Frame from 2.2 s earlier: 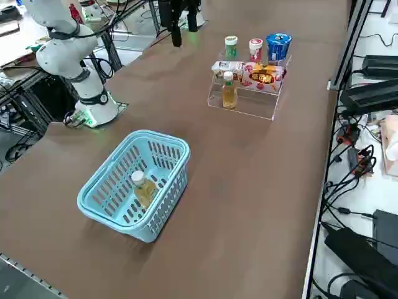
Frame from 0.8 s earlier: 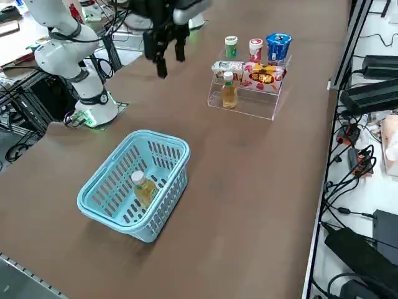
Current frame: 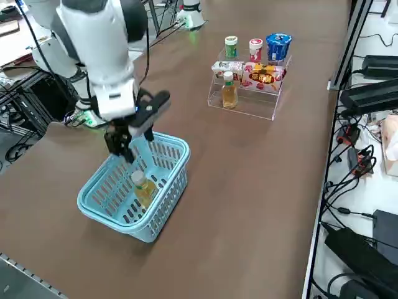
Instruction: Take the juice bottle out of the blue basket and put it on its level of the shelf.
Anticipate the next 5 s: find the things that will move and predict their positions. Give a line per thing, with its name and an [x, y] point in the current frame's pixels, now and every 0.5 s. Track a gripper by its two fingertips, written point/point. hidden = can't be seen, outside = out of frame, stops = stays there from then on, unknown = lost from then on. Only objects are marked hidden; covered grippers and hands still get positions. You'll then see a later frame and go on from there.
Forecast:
gripper: [130, 162]/[151, 140] [133, 182]/[152, 161] [135, 185]/[154, 164] [133, 186]/[152, 166] [133, 187]/[151, 167] [130, 189]/[148, 168] [129, 189]/[148, 168] [130, 190]/[148, 169] [131, 190]/[149, 170] [133, 190]/[149, 171] [135, 189]/[148, 174]

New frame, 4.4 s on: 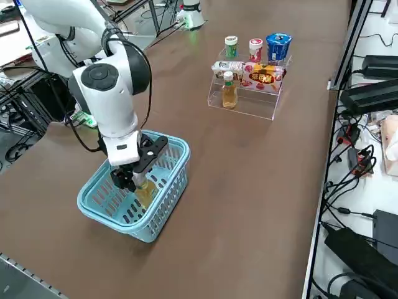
yellow juice bottle with white cap: [145, 191] [145, 191] [146, 191] [144, 184] [142, 175] [146, 163] [169, 144] [187, 124] [203, 104] [219, 83] [228, 76]
gripper: [132, 190]/[149, 171] [134, 189]/[148, 173] [137, 188]/[147, 176] [137, 187]/[147, 176] [133, 179]/[144, 167] [132, 156]/[144, 144] [160, 135]/[169, 123] [179, 106]/[184, 96] [203, 82]/[201, 74] [223, 68]/[216, 62] [233, 59]/[222, 54]

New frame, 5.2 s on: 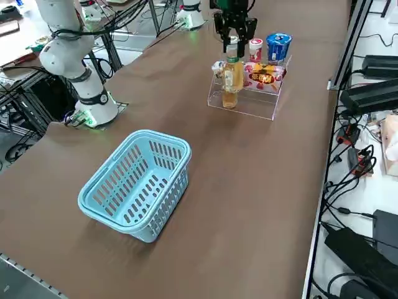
yellow juice bottle with white cap: [233, 72] [244, 73] [255, 74] [257, 74] [256, 75] [256, 75] [255, 76] [254, 77] [252, 79] [251, 81] [250, 84]
gripper: [239, 56]/[227, 53] [252, 58]/[241, 55] [263, 61]/[252, 59] [265, 59]/[254, 57] [263, 62]/[252, 59] [263, 64]/[251, 61] [261, 64]/[250, 61] [261, 65]/[249, 62] [259, 67]/[248, 64] [259, 67]/[248, 64] [257, 72]/[247, 68]

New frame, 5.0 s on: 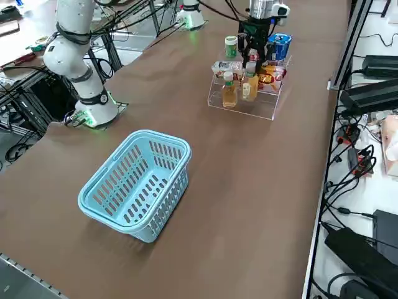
yellow juice bottle with white cap: [250, 84] [250, 89] [251, 91] [251, 93] stops
gripper: [257, 72]/[247, 68] [258, 78]/[248, 74] [261, 80]/[251, 76] [260, 82]/[250, 78] [259, 84]/[249, 80] [260, 85]/[249, 80] [266, 80]/[248, 73] [266, 72]/[249, 65] [261, 48]/[248, 41] [240, 33]/[236, 24] [220, 34]/[223, 22]

